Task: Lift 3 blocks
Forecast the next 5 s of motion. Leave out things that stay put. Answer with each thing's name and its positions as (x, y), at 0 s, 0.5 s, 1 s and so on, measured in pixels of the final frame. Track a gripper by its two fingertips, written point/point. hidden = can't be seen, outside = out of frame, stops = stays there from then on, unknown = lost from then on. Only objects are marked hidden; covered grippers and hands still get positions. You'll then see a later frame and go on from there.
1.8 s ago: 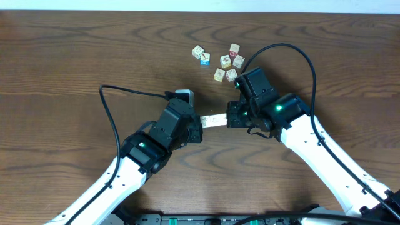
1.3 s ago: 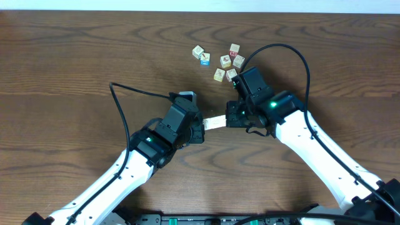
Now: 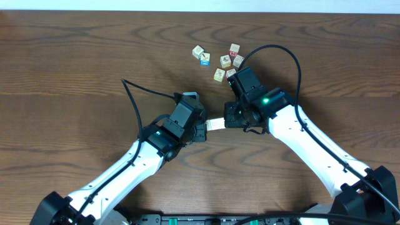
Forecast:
white letter block with green side: (207, 125) (207, 125) (206, 126) (207, 127) (207, 127) (207, 127) (207, 127) (207, 129) (206, 133) stops
white letter block with red side: (217, 124) (217, 124) (216, 125) (216, 126) (216, 127) (216, 126) (216, 127) (217, 130) (215, 133) stops
white letter block with yellow side: (227, 122) (227, 123) (226, 125) (226, 126) (226, 127) (226, 126) (226, 127) (226, 130) (225, 133) stops
robot's left gripper: (199, 124)/(200, 124) (200, 123)/(201, 123) (199, 124)/(200, 124) (199, 125)/(200, 125) (199, 124)/(200, 124) (199, 124)/(200, 124) (199, 125)/(200, 125) (201, 126)/(202, 126) (198, 132)/(199, 132) stops
robot's right gripper: (230, 119)/(230, 119) (231, 120)/(231, 120) (228, 121)/(228, 121) (228, 124)/(228, 124) (228, 124)/(228, 124) (229, 123)/(229, 123) (229, 124)/(229, 124) (230, 127)/(230, 127) (228, 131)/(228, 131) stops

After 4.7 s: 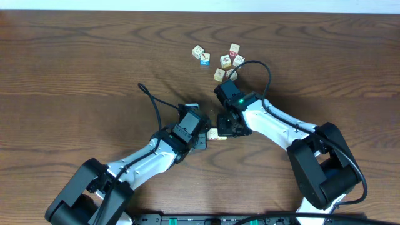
robot's left gripper: (197, 133)/(198, 133) (195, 134)/(198, 135) (184, 128)/(193, 128) (143, 99)/(159, 94) (120, 86)/(143, 80) (102, 85)/(128, 77) (82, 122)/(106, 113) (89, 136)/(109, 124) stops
robot's right gripper: (227, 132)/(227, 132) (228, 133)/(228, 133) (239, 126)/(239, 126) (245, 90)/(263, 91) (248, 89)/(275, 91) (248, 89)/(275, 91) (248, 89)/(275, 91) (248, 89)/(275, 91) (248, 89)/(275, 91) (249, 89)/(277, 92) (265, 92)/(299, 93)

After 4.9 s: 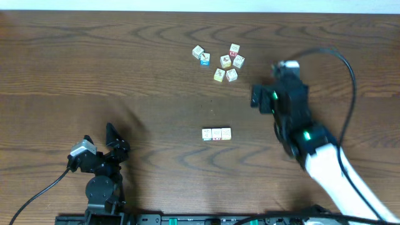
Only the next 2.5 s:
robot's right gripper: (258, 84)/(291, 85) (312, 99)/(348, 107) (302, 121)/(336, 126) (295, 126)/(329, 129) stops

